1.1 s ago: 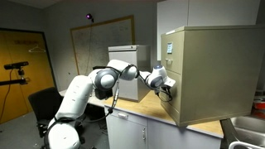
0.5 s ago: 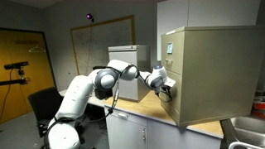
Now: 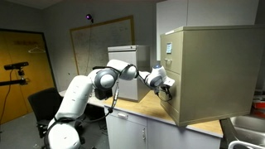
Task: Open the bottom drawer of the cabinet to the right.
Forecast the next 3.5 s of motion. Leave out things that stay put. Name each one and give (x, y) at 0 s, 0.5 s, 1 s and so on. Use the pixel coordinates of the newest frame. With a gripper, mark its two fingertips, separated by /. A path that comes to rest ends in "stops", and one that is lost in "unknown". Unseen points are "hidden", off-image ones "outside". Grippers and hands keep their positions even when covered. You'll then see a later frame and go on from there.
olive metal file drawer: (195, 90) (194, 90) (189, 90) (180, 91) (169, 92) (158, 94) (155, 94) (159, 94)
gripper: (170, 97)/(169, 96) (169, 98)/(168, 96) (164, 99)/(163, 97) (155, 100)/(154, 98) (143, 101)/(142, 99) (129, 103)/(129, 101) (127, 108)/(127, 101) (130, 104)/(130, 97)

